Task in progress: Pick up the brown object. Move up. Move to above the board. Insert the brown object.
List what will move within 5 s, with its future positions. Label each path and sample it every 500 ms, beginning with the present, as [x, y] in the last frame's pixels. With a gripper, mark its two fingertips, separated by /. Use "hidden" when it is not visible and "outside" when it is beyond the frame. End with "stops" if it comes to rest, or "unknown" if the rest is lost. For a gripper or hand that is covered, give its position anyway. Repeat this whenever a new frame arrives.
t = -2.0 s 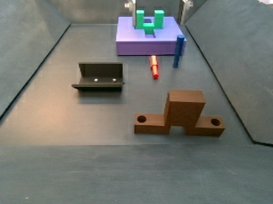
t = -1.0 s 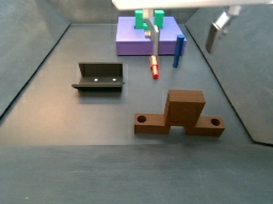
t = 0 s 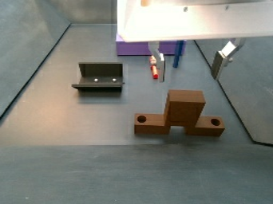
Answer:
brown T-shaped block with two holes: [181, 115] [181, 115] [181, 115] [181, 115] [181, 115] [181, 115] [181, 115] [180, 114] [180, 109] [181, 101] [182, 92]
gripper: [161, 78]/[211, 77] [160, 86]/[208, 85] [161, 93]/[208, 92] [159, 95]/[206, 95] [159, 97]/[204, 98] [158, 103]/[202, 104] [158, 108]/[200, 108] [170, 108]/[189, 108] [170, 105]/[188, 105] [167, 102]/[186, 101] [167, 91]/[188, 91]

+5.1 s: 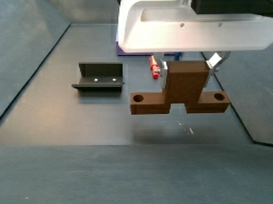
brown T-shaped block with two holes: [182, 91] [200, 26] [141, 0] hidden hidden hidden hidden hidden [160, 1] [158, 2] [155, 5]
gripper: [170, 85]/[191, 85] [187, 7]/[217, 7] outside outside outside outside outside outside outside outside outside

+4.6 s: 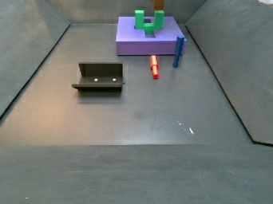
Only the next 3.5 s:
brown T-shaped block with two holes: [158, 2] [154, 6] [149, 9] [150, 13] [151, 17] [151, 19] stops
gripper: outside outside outside outside/[149, 3] [148, 6]/[150, 9] stops

